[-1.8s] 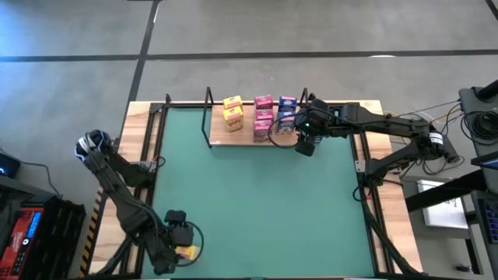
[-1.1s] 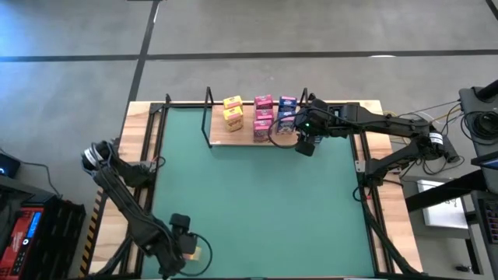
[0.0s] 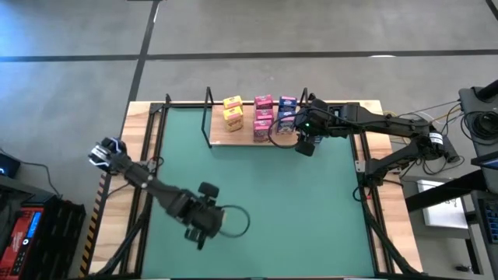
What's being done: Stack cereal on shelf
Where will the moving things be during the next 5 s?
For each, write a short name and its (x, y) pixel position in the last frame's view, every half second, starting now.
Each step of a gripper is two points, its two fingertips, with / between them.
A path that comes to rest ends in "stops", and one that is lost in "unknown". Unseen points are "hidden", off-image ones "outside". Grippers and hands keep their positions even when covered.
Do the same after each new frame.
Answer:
yellow cereal box: (215, 219) (228, 174) (234, 149) (234, 141) (233, 135) (232, 133) (232, 132) (232, 131) stops
robot's left gripper: (212, 211)/(210, 219) (227, 173)/(224, 180) (231, 143)/(230, 150) (230, 137)/(229, 144) (230, 134)/(230, 140) (229, 132)/(229, 138) (229, 131)/(229, 139) (229, 129)/(230, 137) (229, 129)/(230, 137) (232, 129)/(232, 138) (235, 127)/(235, 137)

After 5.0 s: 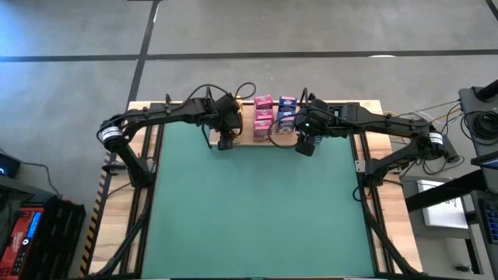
robot's left gripper: (235, 127)/(235, 137) (238, 123)/(239, 133) (237, 122)/(237, 132) (233, 123)/(234, 133) (232, 124)/(233, 133) (233, 126)/(233, 134) (227, 125)/(227, 133) (228, 122)/(229, 131) (227, 122)/(228, 131) (226, 121)/(228, 132) (225, 116)/(228, 127)

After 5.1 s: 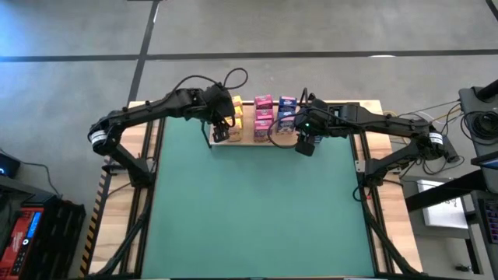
robot's left gripper: (226, 115)/(229, 126) (241, 122)/(243, 133) (253, 154)/(254, 166) (246, 154)/(247, 165) stops
robot's right gripper: (298, 134)/(302, 122) (298, 134)/(302, 122) (291, 131)/(296, 118) (274, 117)/(281, 106) (270, 112)/(278, 102) (272, 111)/(281, 101) (316, 104)/(328, 100) (323, 113)/(335, 111) (313, 126)/(324, 124) (310, 122)/(320, 120) (312, 122)/(322, 120)

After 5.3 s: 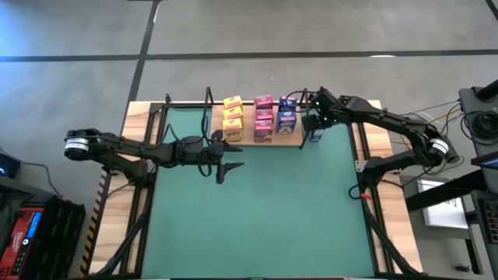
blue cereal box: (317, 128) (317, 128) (317, 128) (317, 128) (318, 128) (319, 128) (321, 129) (323, 148) (304, 157) (286, 144) (281, 141)
robot's right gripper: (311, 124)/(322, 121) (310, 122)/(321, 120) (312, 123)/(323, 120) (311, 125)/(323, 121) (312, 125)/(322, 122) (314, 125)/(321, 123) (319, 119)/(326, 117) (321, 138)/(328, 135) (305, 154)/(309, 148) (289, 144)/(291, 136) (284, 142)/(284, 134)

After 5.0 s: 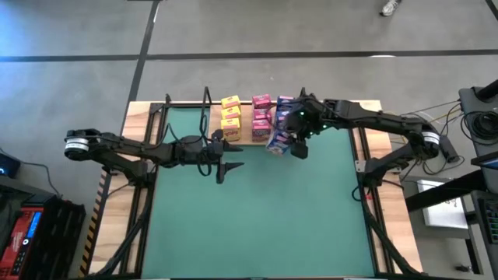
blue cereal box: (281, 141) (284, 135) (284, 131) stops
robot's left gripper: (244, 151)/(245, 163) (244, 151)/(245, 163) (244, 151)/(244, 163) (244, 151)/(245, 163) (244, 151)/(245, 163) (244, 151)/(245, 162) (218, 135)/(222, 146) (197, 137)/(200, 147) (196, 144)/(199, 153) stops
robot's right gripper: (284, 142)/(284, 134) (288, 139)/(288, 131) (287, 137)/(287, 129) (287, 136)/(287, 127) (285, 135)/(286, 123) (291, 138)/(293, 126) (299, 141)/(302, 130) (301, 152)/(303, 143) (300, 159)/(302, 151) stops

